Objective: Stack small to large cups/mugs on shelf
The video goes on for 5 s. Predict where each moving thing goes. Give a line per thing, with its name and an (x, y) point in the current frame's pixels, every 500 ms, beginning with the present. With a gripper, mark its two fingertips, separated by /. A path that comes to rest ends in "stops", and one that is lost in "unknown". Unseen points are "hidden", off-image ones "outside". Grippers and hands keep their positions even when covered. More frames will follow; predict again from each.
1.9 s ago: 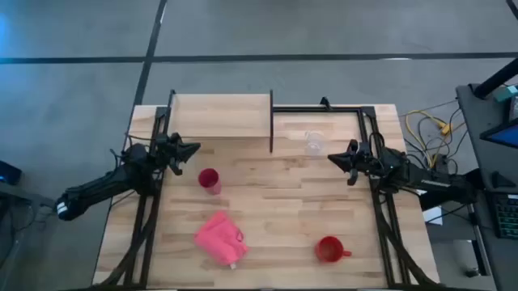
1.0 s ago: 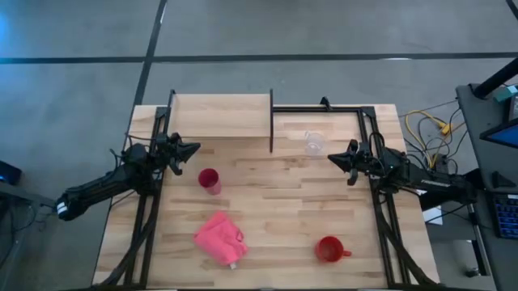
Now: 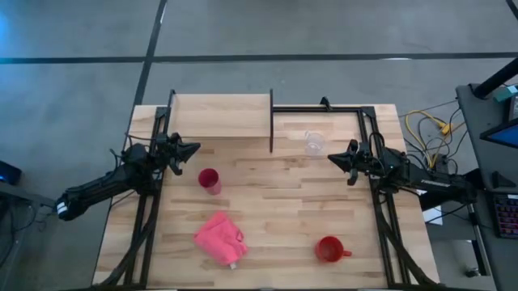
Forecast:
robot's left gripper: (201, 146)/(201, 146) (201, 146)/(201, 146) (201, 146)/(201, 146) (201, 145)/(201, 145) (201, 143)/(201, 143) (193, 141)/(193, 141) (198, 154)/(198, 154) (206, 168)/(206, 171) (213, 175)/(213, 178) (230, 166)/(230, 169) (230, 167)/(231, 170)
robot's right gripper: (328, 156)/(328, 156) (328, 156)/(328, 156) (328, 155)/(328, 155) (329, 152)/(329, 152) (339, 140)/(339, 139) (328, 136)/(328, 136) (306, 135)/(306, 135) (295, 140)/(295, 140) (294, 143)/(294, 143) (299, 142)/(299, 142) (299, 142)/(299, 142)

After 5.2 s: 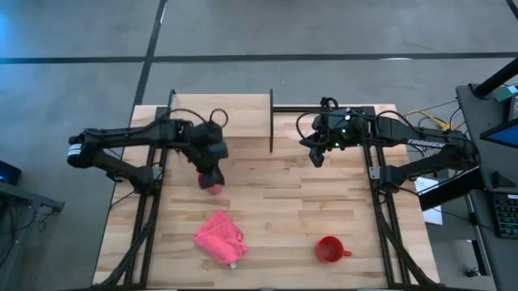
pink plastic cup: (210, 181) (210, 181) (210, 181) (210, 181) (210, 181) (210, 180) (207, 172) (201, 145) (192, 114) (183, 107) (183, 109)
robot's left gripper: (224, 180)/(225, 182) (215, 184)/(216, 187) (216, 189)/(217, 192) (215, 179)/(217, 182) (213, 180)/(215, 184) (214, 181)/(214, 182) (207, 178)/(207, 178) (203, 146)/(203, 146) (188, 111)/(188, 111) (185, 107)/(185, 107) (185, 107)/(185, 107)

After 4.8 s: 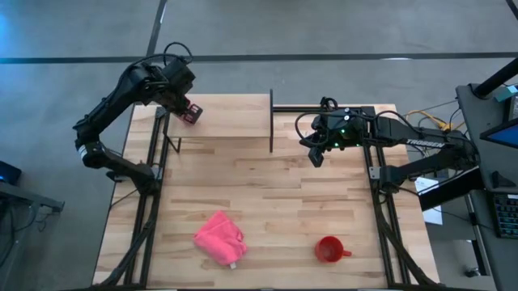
robot's left gripper: (185, 108)/(185, 108) (186, 108)/(186, 108) (189, 109)/(189, 109) (188, 109)/(188, 109) (188, 109)/(188, 109) (188, 109)/(188, 109) (186, 107)/(189, 110) (193, 107)/(197, 109) (231, 123)/(233, 127) (245, 143)/(246, 148) (249, 148)/(250, 153)
robot's right gripper: (299, 142)/(299, 142) (299, 142)/(299, 142) (299, 142)/(299, 142) (299, 142)/(299, 142) (299, 142)/(299, 142) (299, 142)/(299, 142) (299, 142)/(299, 142) (299, 142)/(299, 142) (299, 142)/(299, 142) (294, 145)/(294, 145) (317, 153)/(318, 151)

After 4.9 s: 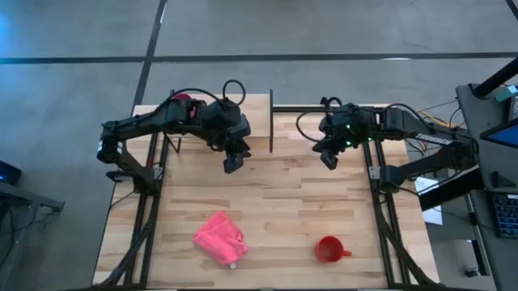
robot's left gripper: (249, 149)/(250, 154) (250, 141)/(251, 146) (251, 140)/(252, 145) (256, 136)/(256, 142) (260, 130)/(260, 136) (252, 126)/(252, 132) (246, 124)/(246, 130) (236, 120)/(236, 126) (236, 119)/(235, 125) (222, 108)/(221, 114) (219, 107)/(219, 114)
robot's right gripper: (313, 151)/(314, 149) (324, 160)/(327, 155) (335, 192)/(337, 189) (349, 218)/(350, 213) (336, 227)/(337, 222) (336, 232)/(338, 228) (334, 236)/(336, 231) (336, 238)/(338, 234) (332, 237)/(334, 232) (333, 241)/(335, 236) (328, 244)/(330, 240)

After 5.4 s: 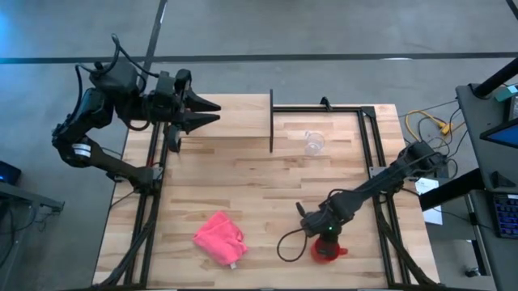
red mug: (326, 251) (315, 229) (301, 206) (278, 173) (255, 139) (244, 123) (242, 117) (242, 119) (236, 120) (230, 118) (225, 112)
robot's left gripper: (219, 107)/(218, 114) (219, 108)/(218, 114) (221, 108)/(221, 114) (223, 108)/(223, 114) (233, 103)/(236, 108) (226, 105)/(230, 110) (221, 106)/(225, 111) (223, 110)/(227, 114) (222, 112)/(225, 117) (201, 100)/(205, 104) (204, 103)/(208, 106)
robot's right gripper: (327, 242)/(328, 241) (315, 237)/(315, 236) (301, 193)/(301, 193) (267, 132)/(267, 132) (250, 114)/(250, 114) (250, 110)/(250, 110) (247, 107)/(247, 107) (245, 106)/(245, 106) (244, 107)/(244, 106) (233, 104)/(234, 104) (229, 101)/(229, 100)

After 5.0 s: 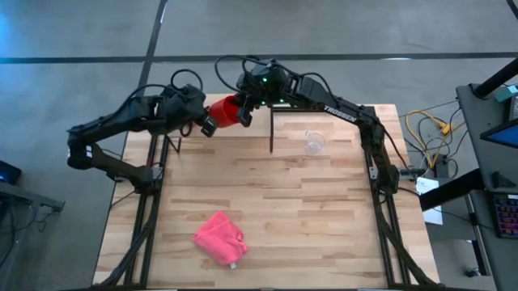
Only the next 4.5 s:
red mug: (225, 112) (227, 113) (238, 118) (245, 117) (251, 115) (253, 113) (252, 114) (250, 116) stops
robot's left gripper: (204, 103)/(208, 106) (205, 111)/(209, 114) (207, 112)/(211, 116) (204, 100)/(208, 103) (211, 103)/(215, 106) (212, 104)/(216, 107) (214, 100)/(218, 103) stops
robot's right gripper: (229, 101)/(229, 100) (229, 103)/(230, 103) (242, 109)/(242, 109) (252, 105)/(252, 105) (252, 104)/(252, 104) (254, 104)/(254, 104) (254, 105)/(254, 104) (251, 107)/(251, 107) stops

